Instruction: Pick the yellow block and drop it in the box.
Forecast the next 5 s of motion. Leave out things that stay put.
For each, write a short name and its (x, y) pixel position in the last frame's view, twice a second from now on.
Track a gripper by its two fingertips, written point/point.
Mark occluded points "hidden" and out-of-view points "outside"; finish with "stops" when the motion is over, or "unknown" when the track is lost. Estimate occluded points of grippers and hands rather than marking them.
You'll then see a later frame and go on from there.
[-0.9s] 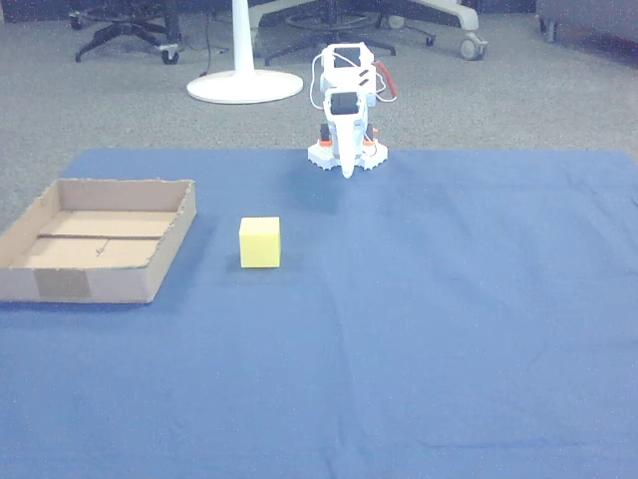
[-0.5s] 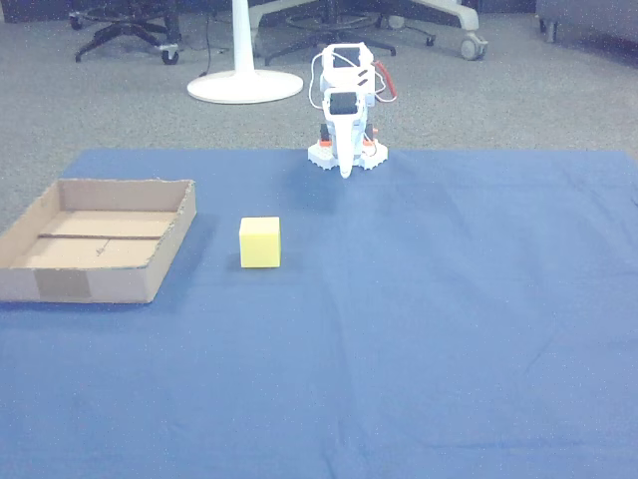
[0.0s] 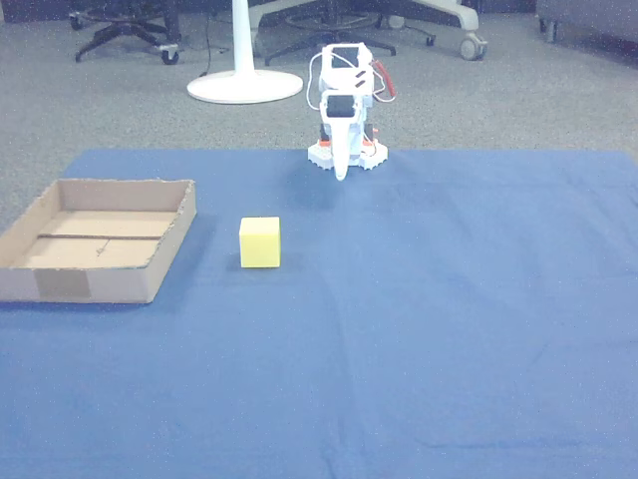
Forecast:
yellow block: (260, 242) (260, 242) (260, 242) (259, 238) (152, 176) (74, 151) (79, 202) (83, 233) stops
white robot gripper: (340, 179)/(341, 175) (260, 169)/(266, 161) (262, 233)/(266, 225) (262, 245)/(267, 235) (147, 179)/(164, 180) (118, 134)/(139, 141) (258, 143)/(266, 144) (343, 155)/(344, 152) (347, 172)/(347, 169) stops

